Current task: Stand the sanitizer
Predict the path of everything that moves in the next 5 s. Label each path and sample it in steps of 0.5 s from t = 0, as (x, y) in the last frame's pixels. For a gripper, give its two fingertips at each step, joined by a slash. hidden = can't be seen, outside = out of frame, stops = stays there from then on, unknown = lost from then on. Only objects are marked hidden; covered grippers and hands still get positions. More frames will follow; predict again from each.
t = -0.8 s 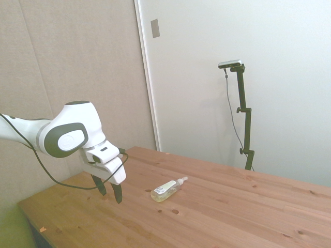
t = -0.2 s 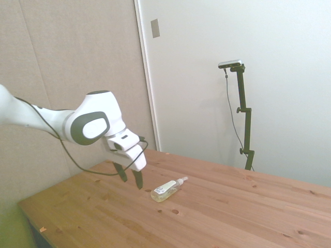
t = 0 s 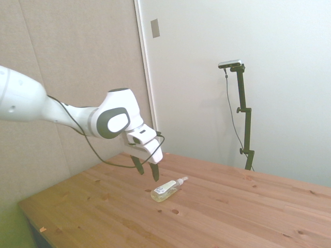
clear sanitizer pump bottle: (167, 190) (167, 190) (167, 190) (167, 190) (168, 190) (168, 190) (171, 184) (179, 176) (186, 176) (193, 176) (195, 177)
gripper: (157, 178)/(144, 172) (174, 171)/(162, 166) (186, 178)/(175, 173) (190, 184)/(179, 178) (190, 184)/(182, 180) (188, 183)/(185, 181) (189, 175)/(188, 174) (191, 155)/(191, 154) (196, 148)/(195, 147) (195, 153)/(195, 153) (195, 157)/(195, 157)

